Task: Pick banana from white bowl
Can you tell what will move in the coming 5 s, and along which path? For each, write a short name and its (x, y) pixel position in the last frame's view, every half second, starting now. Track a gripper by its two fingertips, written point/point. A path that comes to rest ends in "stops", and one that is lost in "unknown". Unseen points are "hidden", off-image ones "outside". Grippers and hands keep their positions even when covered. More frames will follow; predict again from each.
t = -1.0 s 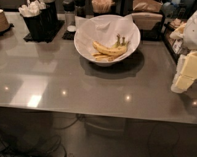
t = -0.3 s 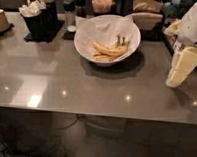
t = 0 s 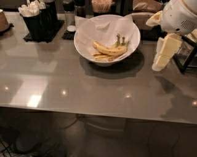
robot gripper: (156, 69)/(147, 24) (151, 66)/(141, 22) (138, 59)/(126, 18) (130, 55)/(118, 18) (122, 51)/(110, 18) (115, 47)/(103, 21) (111, 42)/(98, 28) (104, 47)/(99, 37) (100, 53)/(98, 43) (99, 53)/(98, 44) (98, 53)/(98, 45)

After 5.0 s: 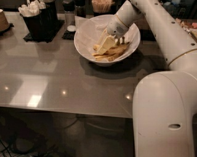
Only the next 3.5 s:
spotted yellow banana: (111, 50) (110, 49) (111, 47) (112, 44) (115, 41) (122, 40) (132, 43) (140, 45)
robot gripper: (98, 53)/(98, 45) (98, 54)/(98, 47) (101, 52)/(101, 46) (105, 48)/(105, 42) (111, 45)/(111, 38) (121, 44)/(120, 36) (135, 48)/(134, 39) (144, 52)/(143, 41)

